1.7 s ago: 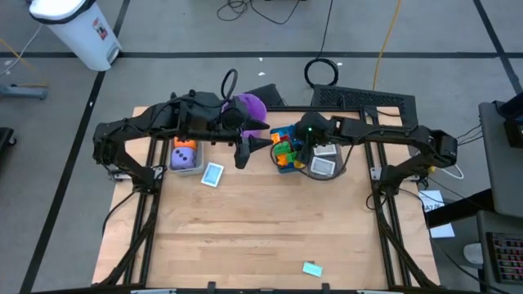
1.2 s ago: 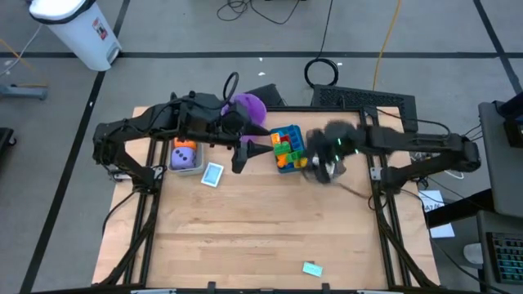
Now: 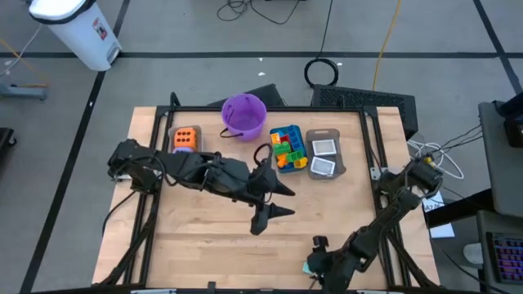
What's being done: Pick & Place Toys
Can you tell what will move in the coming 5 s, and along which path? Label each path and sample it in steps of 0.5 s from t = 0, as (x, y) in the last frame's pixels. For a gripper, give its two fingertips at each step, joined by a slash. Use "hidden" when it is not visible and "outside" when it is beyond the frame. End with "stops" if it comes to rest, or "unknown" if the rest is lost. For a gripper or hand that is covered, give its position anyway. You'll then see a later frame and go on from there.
light teal toy brick: (312, 269) (313, 258) (315, 247) (316, 212) (316, 162) (314, 146) (312, 145) (308, 146) (301, 145) (295, 144) (291, 145)
robot's left gripper: (295, 195)/(295, 212) (291, 198)/(294, 215) (290, 200)/(294, 217) (293, 175)/(301, 185) (299, 142)/(308, 146) (306, 143)/(315, 146) (309, 139)/(312, 141) (308, 141)/(309, 142) (288, 123)/(290, 125) (292, 128)/(294, 131) (292, 137)/(293, 139)
robot's right gripper: (310, 278)/(308, 265) (311, 271)/(311, 259) (313, 261)/(313, 254) (310, 215)/(311, 208) (312, 160)/(315, 153) (308, 146)/(311, 139) (304, 147)/(307, 140) (305, 146)/(309, 134) (320, 139)/(326, 125) stops

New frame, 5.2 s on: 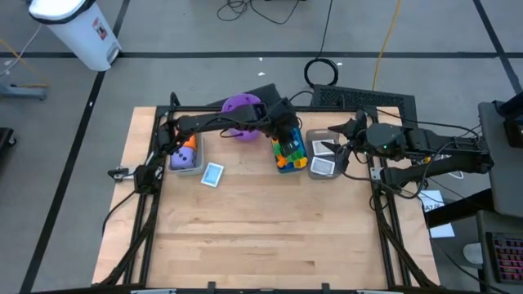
light teal toy brick: (290, 146) (289, 147) (274, 157) (254, 163) (249, 163) (249, 163) (249, 163) (249, 163) (249, 163) (249, 163) hidden
robot's left gripper: (292, 137)/(293, 139) (292, 138)/(294, 142) (291, 136)/(295, 143) (290, 134)/(294, 141) (256, 140)/(258, 148) (246, 152)/(247, 161) (248, 158)/(250, 167) (250, 153)/(252, 167) (251, 157)/(252, 169) (250, 157)/(252, 170) (250, 163)/(252, 170)

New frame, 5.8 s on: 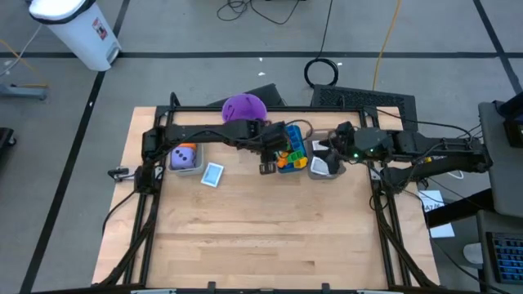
robot's left gripper: (273, 149)/(274, 156) (286, 136)/(286, 145) (289, 141)/(289, 149) (291, 144)/(290, 155) (286, 135)/(287, 149) (300, 137)/(299, 150) (307, 145)/(306, 156) (307, 149)/(305, 160) stops
robot's right gripper: (312, 152)/(318, 143) (299, 150)/(304, 149) (288, 147)/(291, 147) (288, 148)/(289, 147) (289, 145)/(289, 144) (292, 148)/(292, 148) (291, 150)/(292, 149) (293, 148)/(294, 147) (294, 148)/(296, 147) (296, 146)/(298, 145) (293, 144)/(297, 142)

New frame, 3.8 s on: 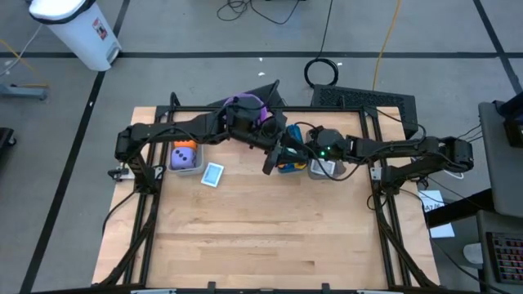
light blue card box: (212, 175) (212, 175) (212, 175) (212, 175) (212, 175) (212, 175) (212, 175) (212, 175) (212, 175) (216, 178) (229, 188)
robot's left gripper: (307, 149)/(305, 160) (307, 149)/(305, 160) (307, 149)/(305, 160) (298, 143)/(296, 154) (267, 156)/(268, 167) (231, 166)/(237, 175) (212, 173)/(221, 179) (212, 172)/(221, 178) (214, 174)/(222, 180) (217, 178)/(225, 184) (237, 192)/(244, 199)
robot's right gripper: (294, 147)/(295, 147) (296, 146)/(298, 146) (295, 146)/(298, 144) (295, 136)/(299, 134) (297, 130)/(300, 127) (295, 138)/(298, 135) stops

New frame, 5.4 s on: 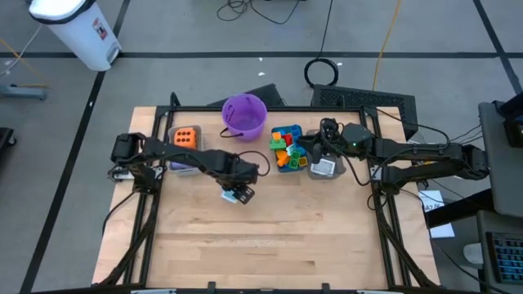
light blue card box: (232, 191) (232, 191) (233, 191) (233, 191) (233, 192) (230, 190) (228, 187) (233, 177) (250, 144) (262, 142) (275, 137)
robot's left gripper: (230, 187)/(238, 193) (228, 186)/(236, 193) (226, 182)/(242, 193) (227, 182)/(242, 192) (225, 183)/(240, 193) (226, 184)/(240, 193) (229, 186)/(239, 192) (234, 178)/(237, 180) (258, 132)/(260, 134) (272, 135)/(274, 136) (285, 135)/(286, 137)
robot's right gripper: (296, 140)/(298, 137) (296, 140)/(298, 137) (296, 140)/(298, 137) (296, 140)/(298, 138) (296, 144)/(298, 141) (296, 145)/(298, 142) (295, 146)/(298, 143) (295, 144)/(297, 141) (288, 144)/(287, 141) (281, 148)/(278, 146) (280, 150)/(278, 147)

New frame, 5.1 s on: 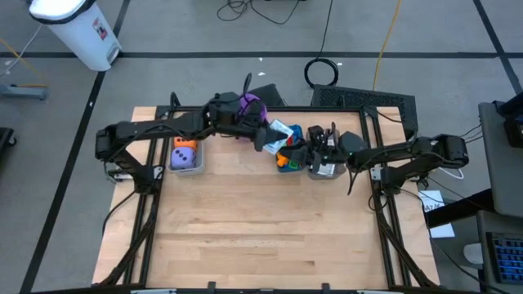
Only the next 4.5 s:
light blue card box: (277, 136) (280, 140) (280, 140) (286, 133) (311, 144) (323, 150) stops
robot's left gripper: (287, 136)/(288, 138) (289, 140)/(290, 142) (289, 140)/(290, 142) (288, 121)/(288, 127) (267, 95)/(266, 101) (268, 105)/(267, 112) (270, 111)/(269, 119) (270, 117)/(268, 124) (240, 114)/(239, 124) (204, 110)/(205, 119)
robot's right gripper: (279, 150)/(277, 148) (280, 144)/(278, 142) (280, 144)/(279, 142) (287, 138)/(286, 136) (311, 147)/(313, 146) (327, 153)/(330, 152) (322, 158)/(324, 157) (322, 151)/(329, 150) (329, 140)/(333, 138) (341, 126)/(345, 122)

